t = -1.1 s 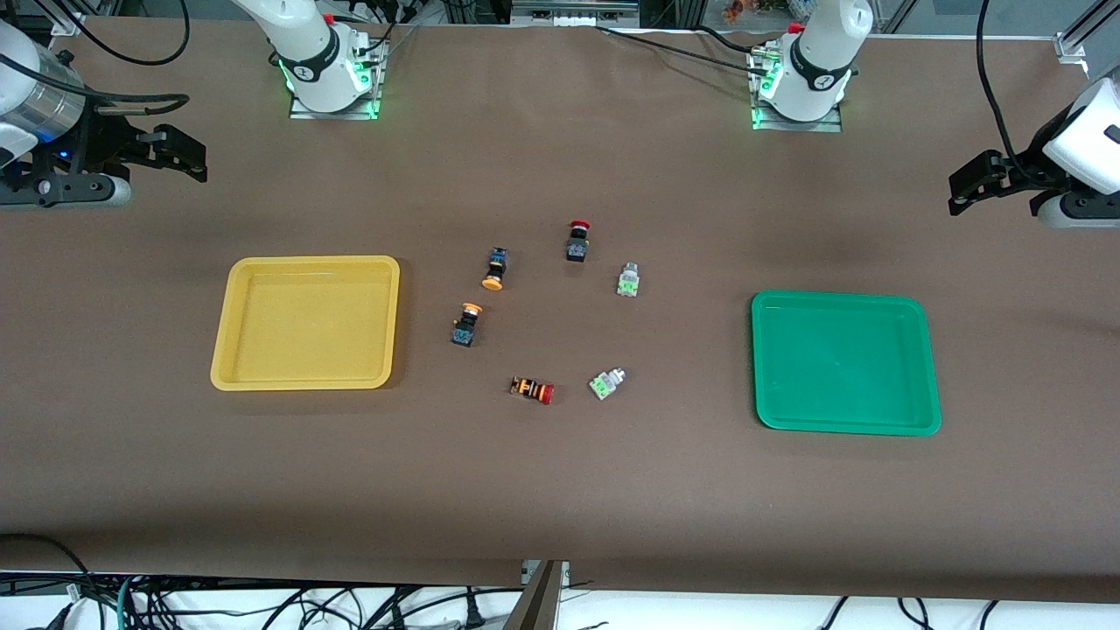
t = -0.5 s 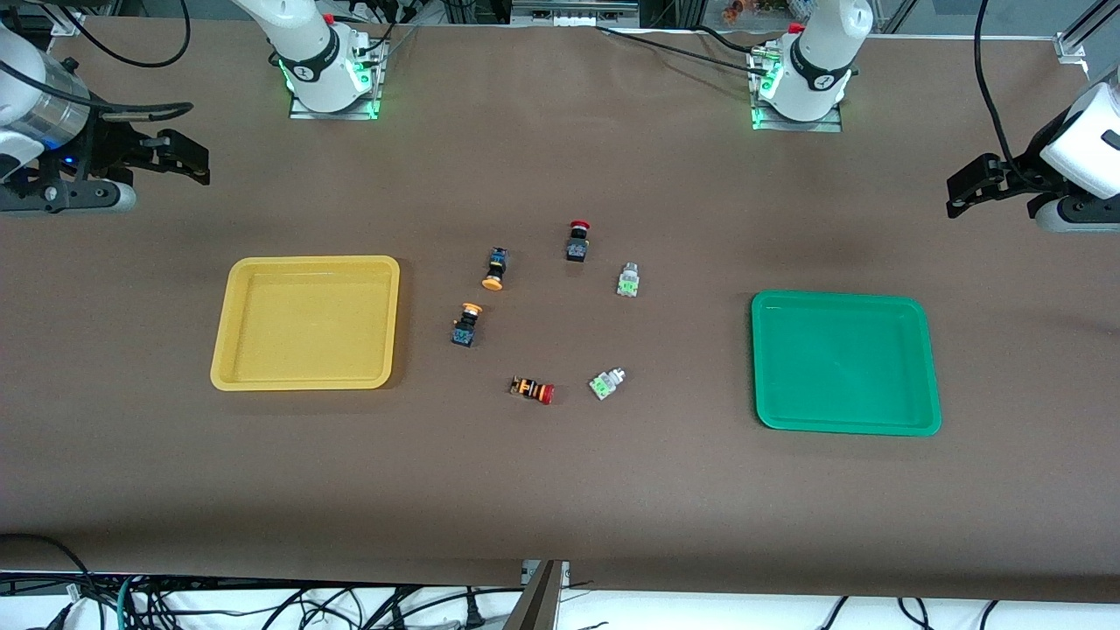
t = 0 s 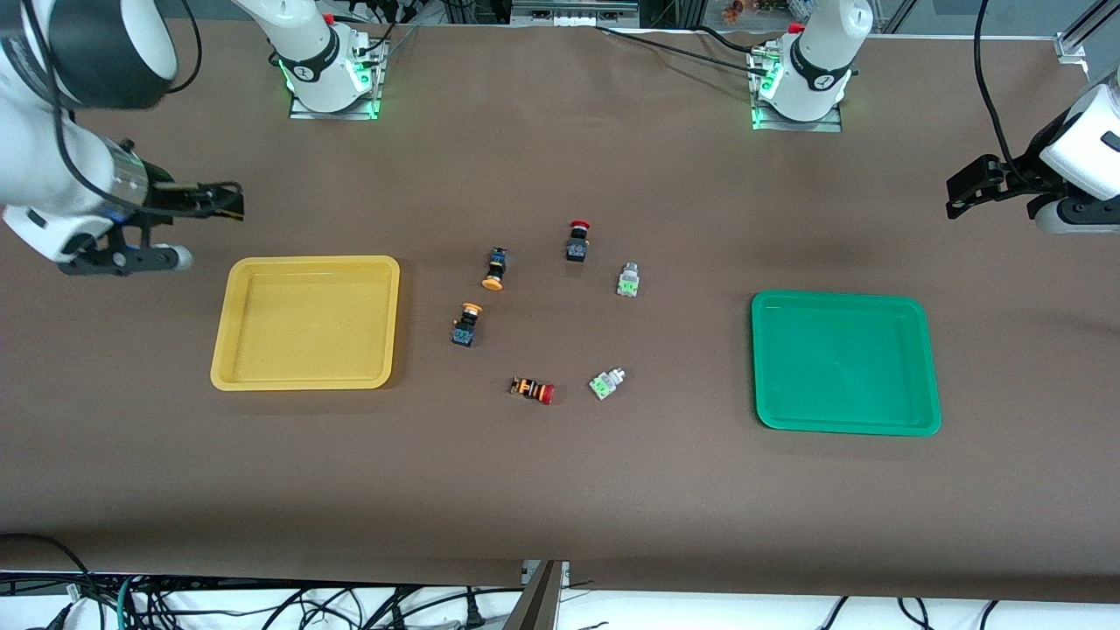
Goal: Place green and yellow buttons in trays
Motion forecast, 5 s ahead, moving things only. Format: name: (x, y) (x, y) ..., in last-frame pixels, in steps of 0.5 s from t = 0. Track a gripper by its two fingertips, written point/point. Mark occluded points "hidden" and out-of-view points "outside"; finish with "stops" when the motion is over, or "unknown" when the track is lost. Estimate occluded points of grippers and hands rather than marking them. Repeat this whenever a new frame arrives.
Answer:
yellow-capped black button: (465, 324) (465, 324) (465, 324) (465, 324) (465, 324) (462, 324) (378, 327) (300, 322) (282, 319) (273, 317) (273, 317)
green and white button: (607, 382) (607, 382) (607, 382) (607, 382) (607, 382) (607, 382) hidden hidden hidden hidden (788, 367)
robot's left gripper: (950, 212)/(1025, 211) (943, 215)/(1017, 215) (933, 221)/(1006, 222) (826, 274)/(890, 284) (697, 329)/(750, 348) (603, 345)/(648, 368) (588, 366)/(628, 392) (591, 370)/(620, 390) (596, 378)/(613, 390) (694, 363)/(715, 376) (796, 357)/(814, 369)
robot's right gripper: (176, 219)/(239, 216) (308, 292)/(361, 292) (407, 314)/(452, 324) (439, 321)/(482, 333) (445, 323)/(484, 333) (456, 328)/(476, 332) (367, 334)/(390, 334) (287, 322)/(310, 321) (264, 318)/(286, 317) (272, 310)/(322, 305) (406, 280)/(453, 284)

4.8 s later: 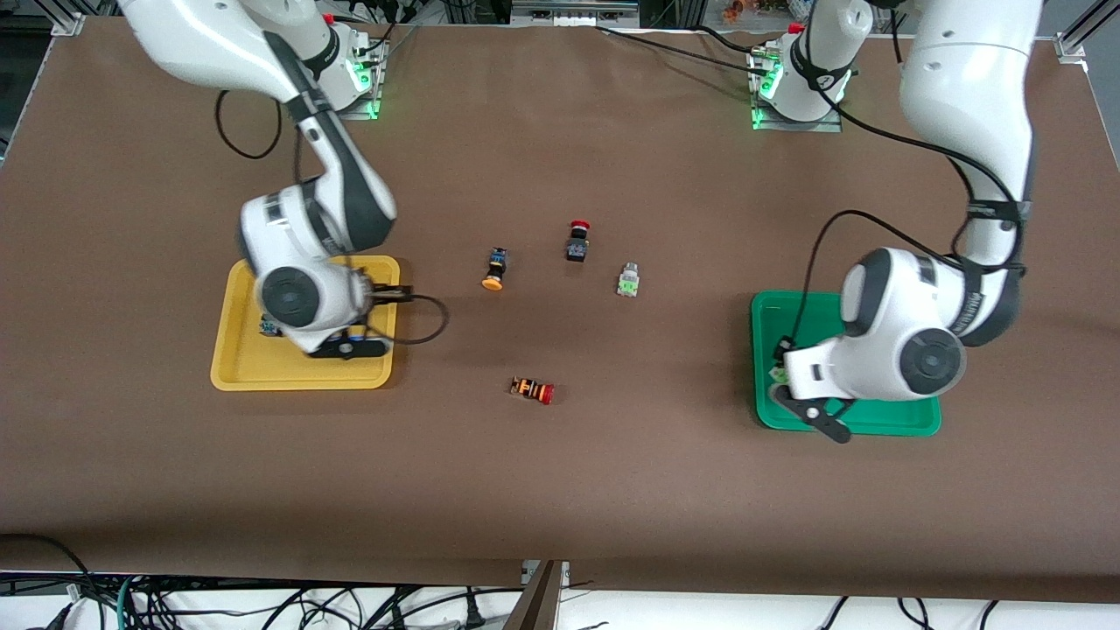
yellow-capped black button: (495, 268) (493, 269) (454, 282) (416, 295) (372, 308) (343, 313) stops
robot's left gripper: (780, 362)/(798, 375) (785, 350)/(804, 365) (754, 336)/(795, 367) (643, 292)/(691, 303) (605, 278)/(649, 284) (606, 274)/(649, 282) (616, 278)/(640, 283) (663, 285)/(684, 290) (793, 319)/(814, 328) (856, 344)/(876, 356) (851, 348)/(892, 374)
robot's right gripper: (349, 294)/(398, 294) (458, 268)/(502, 277) (489, 265)/(519, 274) (479, 274)/(494, 277) (352, 313)/(368, 313) (335, 314)/(354, 314) (284, 323)/(335, 320) (221, 256)/(282, 251) (140, 203)/(209, 200) (122, 186)/(195, 183) (122, 190)/(194, 187)

